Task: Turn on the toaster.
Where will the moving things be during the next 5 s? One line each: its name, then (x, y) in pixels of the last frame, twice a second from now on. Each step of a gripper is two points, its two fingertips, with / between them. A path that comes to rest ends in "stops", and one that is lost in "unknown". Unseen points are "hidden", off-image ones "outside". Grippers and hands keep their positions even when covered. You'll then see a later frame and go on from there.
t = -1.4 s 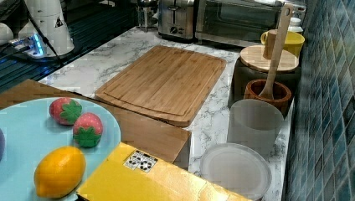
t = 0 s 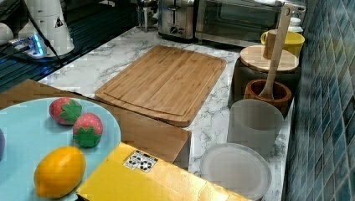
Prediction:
black toaster lever: (174, 8) (174, 8) (174, 8) (174, 8) (174, 8) (174, 8) (173, 12) (173, 17) (173, 21) stops
robot gripper: outside outside outside outside outside outside (170, 13)/(174, 13) (170, 15)/(174, 15) (171, 19)/(175, 19) stops

